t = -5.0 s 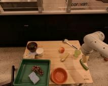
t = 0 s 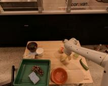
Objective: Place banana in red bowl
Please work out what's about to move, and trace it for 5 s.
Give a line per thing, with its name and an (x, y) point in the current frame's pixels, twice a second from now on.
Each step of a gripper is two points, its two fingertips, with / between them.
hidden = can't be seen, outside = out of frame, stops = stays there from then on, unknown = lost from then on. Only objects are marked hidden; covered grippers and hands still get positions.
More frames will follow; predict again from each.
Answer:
robot's right gripper: (68, 59)/(62, 51) (68, 59)/(61, 51) (67, 59)/(61, 52) (66, 58)/(62, 52) (64, 56)/(63, 54) (65, 54)/(64, 53) (65, 53)/(64, 52) (65, 53)/(64, 52) (65, 54)/(64, 53) (64, 55)/(63, 54) (63, 58)/(61, 56)

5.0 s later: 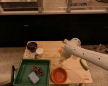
yellow banana: (64, 58) (64, 60) (63, 62) (63, 63) (63, 65) (63, 67) (63, 69) (62, 70) (62, 72) (62, 73) (63, 74)
robot's right gripper: (63, 58)/(61, 56) (62, 60)/(60, 59) (61, 63)/(60, 62) (62, 64)/(60, 63) (62, 66)/(60, 65) (62, 66)/(60, 66) (62, 67)/(61, 67) (62, 68)/(61, 68) (62, 69)/(61, 69) (63, 70)/(61, 69) (63, 71)/(61, 70)

